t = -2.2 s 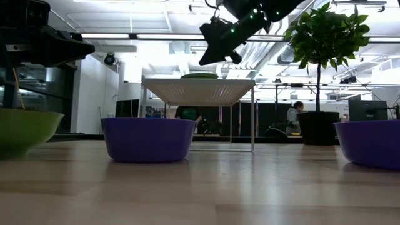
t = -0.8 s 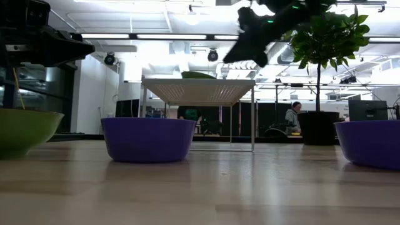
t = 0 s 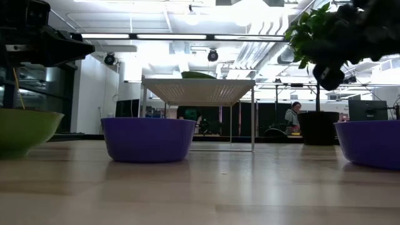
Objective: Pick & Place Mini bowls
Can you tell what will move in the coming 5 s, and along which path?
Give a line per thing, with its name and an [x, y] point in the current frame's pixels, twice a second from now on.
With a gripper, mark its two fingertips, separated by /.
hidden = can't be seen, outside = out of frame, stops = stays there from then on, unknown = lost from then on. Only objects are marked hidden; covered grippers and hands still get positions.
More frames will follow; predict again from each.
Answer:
robot's left gripper: [90, 50]/[90, 50] [90, 50]/[90, 50] [90, 50]/[90, 50] [90, 50]/[90, 50] [90, 50]/[90, 50] [90, 50]/[90, 50] [90, 50]/[90, 50] [90, 50]/[90, 50] [89, 50]/[89, 50] [88, 47]/[88, 47] [94, 61]/[83, 59]
robot's right gripper: [302, 50]/[302, 50] [317, 45]/[317, 45] [330, 47]/[330, 47] [323, 49]/[323, 49] stops

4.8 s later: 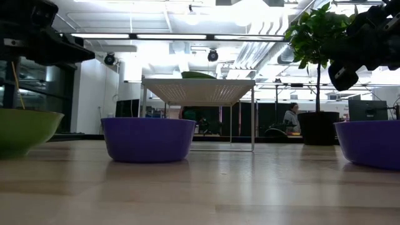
robot's left gripper: [92, 54]/[87, 53] [91, 61]/[76, 58] [56, 74]/[36, 66] [24, 81]/[4, 72] outside outside outside outside outside outside outside

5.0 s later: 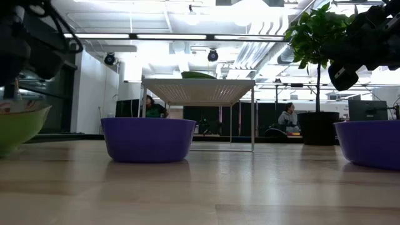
green mini bowl: [3, 131] [9, 123] [46, 84] [104, 38] [160, 30] [185, 37] [191, 51] [199, 55] [202, 68] [201, 71] [200, 75]
white patterned mini bowl: [5, 117] [12, 109] [31, 94] hidden hidden hidden [191, 46] [200, 51] [204, 64] [203, 66] [202, 70]
robot's left gripper: outside outside [36, 75]/[36, 75] [101, 44]/[101, 44] [155, 34]/[155, 34] [177, 46]/[177, 46] [182, 59]/[182, 59] [189, 63]/[189, 63] [187, 72]/[187, 72] [185, 73]/[185, 73] [183, 76]/[184, 76]

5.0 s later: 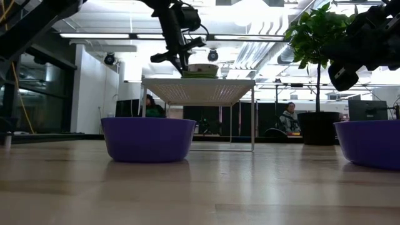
robot's left gripper: [183, 77]/[184, 77] [185, 77]/[186, 76] [183, 77]/[189, 75] [182, 77]/[188, 75] [184, 77]/[190, 75] [185, 76]/[191, 74] [186, 74]/[192, 72] [178, 72]/[184, 70] [180, 64]/[183, 63] [192, 49]/[192, 48] [191, 48]/[192, 48]

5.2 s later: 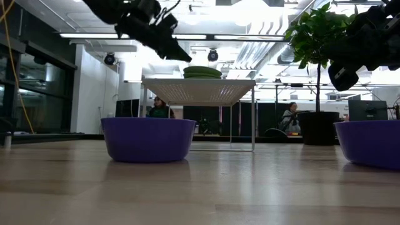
robot's left gripper: [189, 59]/[190, 58] [189, 64]/[190, 64] [190, 66]/[191, 66] [165, 53]/[165, 52] [116, 55]/[114, 54] [72, 47]/[69, 42] [38, 41]/[35, 32] outside outside outside outside

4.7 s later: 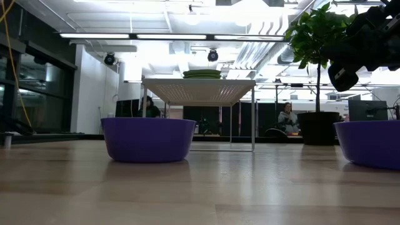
purple plastic bowl: hidden hidden hidden hidden [14, 26] [119, 20] [170, 40] [190, 57] [192, 64] [193, 69] [196, 69]
robot's left gripper: outside outside outside outside [12, 37]/[12, 37] [122, 34]/[122, 34] [166, 54]/[166, 54] [179, 63]/[179, 63] [178, 65]/[178, 65] [179, 75]/[179, 75] [181, 78]/[184, 76]

